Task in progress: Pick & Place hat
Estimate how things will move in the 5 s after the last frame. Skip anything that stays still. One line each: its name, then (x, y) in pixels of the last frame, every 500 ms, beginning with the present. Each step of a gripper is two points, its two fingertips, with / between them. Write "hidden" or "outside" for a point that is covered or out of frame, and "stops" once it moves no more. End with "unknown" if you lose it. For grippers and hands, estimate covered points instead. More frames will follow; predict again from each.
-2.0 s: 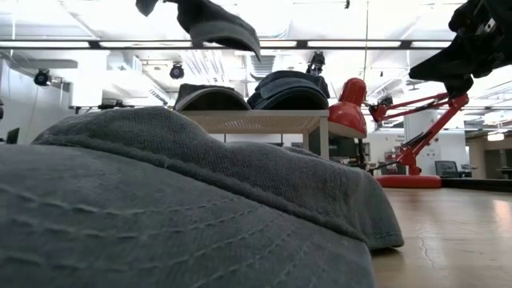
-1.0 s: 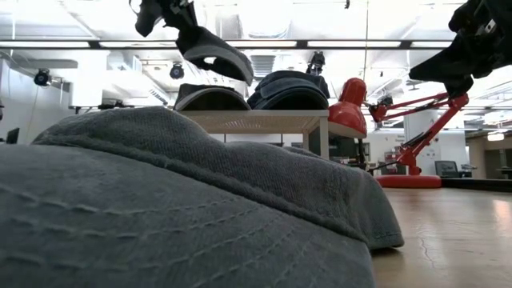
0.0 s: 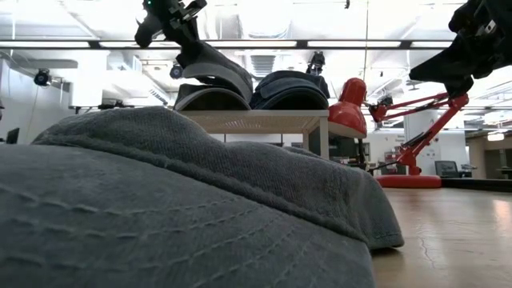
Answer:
robot's left gripper: (198, 55)/(200, 53) (195, 60)/(201, 55) (191, 64)/(200, 57) (185, 59)/(195, 51) (179, 56)/(190, 48) (176, 36)/(186, 26) outside outside (157, 13)/outside (108, 82)/(157, 68) (106, 113)/(151, 105)

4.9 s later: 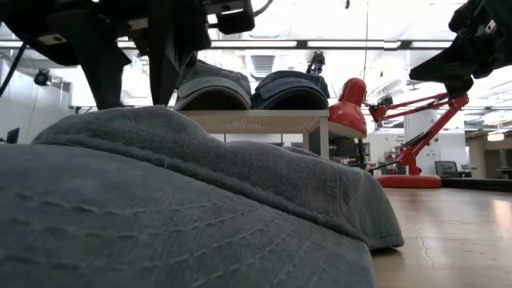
gray baseball cap: (184, 206) (184, 206) (193, 208) (230, 186) (261, 125) (276, 47) (258, 10) (229, 6) (225, 4) (229, 9) (229, 18)
robot's left gripper: (108, 106)/(153, 97) (101, 150)/(147, 142) (106, 205)/(149, 194) (167, 189)/(168, 189) (258, 57)/(258, 57) outside outside outside outside outside outside

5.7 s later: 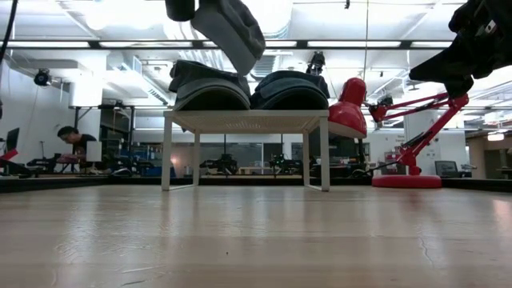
gray baseball cap: (229, 30) (225, 40) (224, 42) (223, 46) (222, 54) (219, 61) (217, 63) (215, 68) (213, 72) stops
robot's left gripper: outside (206, 3)/(206, 3) (205, 5)/(205, 5) (208, 12)/(208, 12) (203, 21)/(203, 21) (198, 38)/(198, 38) (199, 29)/(199, 29) (199, 37)/(199, 33) (188, 28)/(189, 20) (182, 22)/(182, 14) (180, 17)/(183, 8)

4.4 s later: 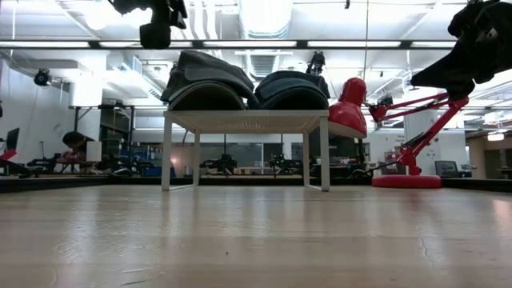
robot's left gripper: (183, 25)/(184, 17) (177, 16)/(180, 7) (183, 27)/(189, 22) (180, 53)/(187, 51) (180, 64)/(187, 63) (190, 37)/(196, 34) (208, 7)/outside outside (183, 9)/outside (145, 50)/(142, 41) (129, 65)/(125, 57)

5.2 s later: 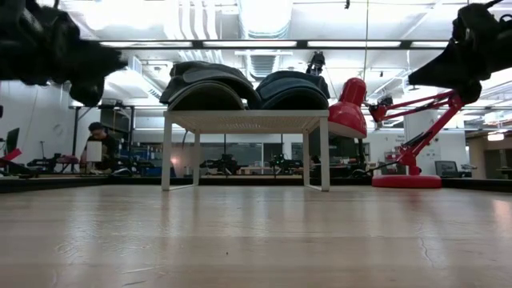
robot's left gripper: (124, 65)/(119, 57) (124, 71)/(118, 64) (125, 77)/(120, 70) stops
robot's right gripper: (409, 80)/(409, 82) (409, 82)/(409, 84) (415, 66)/(413, 69) (420, 62)/(417, 66) stops

